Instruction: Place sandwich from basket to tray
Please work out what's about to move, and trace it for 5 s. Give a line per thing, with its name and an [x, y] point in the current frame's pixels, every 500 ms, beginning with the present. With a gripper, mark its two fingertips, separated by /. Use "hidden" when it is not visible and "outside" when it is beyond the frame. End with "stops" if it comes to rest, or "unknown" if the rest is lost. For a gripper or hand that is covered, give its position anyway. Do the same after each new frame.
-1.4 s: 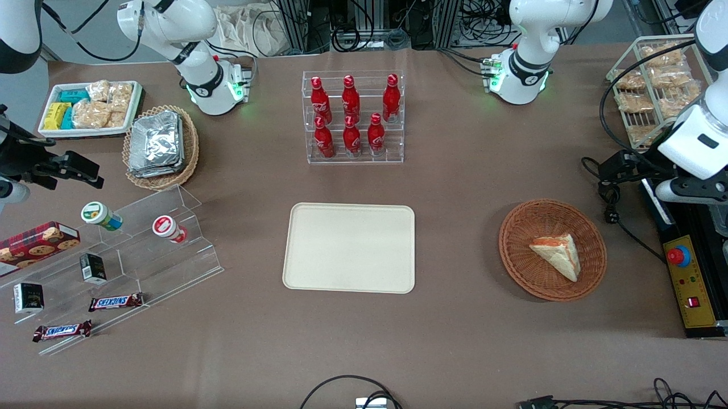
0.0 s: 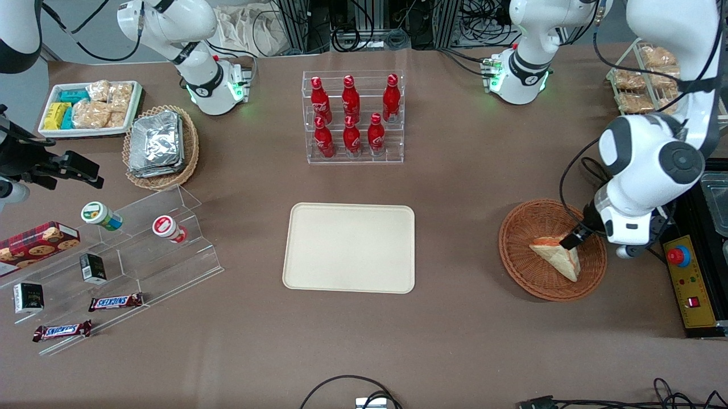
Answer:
wrapped triangular sandwich: [559, 254] [559, 254] [568, 252] [581, 235] [510, 223] [419, 238] [392, 262] stops
gripper: [564, 245]/[585, 223] [548, 258]/[565, 240] [555, 257]/[562, 249] [593, 223]/[601, 220] [500, 196]/[510, 195] [408, 213]/[416, 213] [390, 242]/[397, 242] [389, 246]/[394, 246] [387, 245]/[396, 246] [374, 245]/[404, 245] [433, 242]/[475, 240]

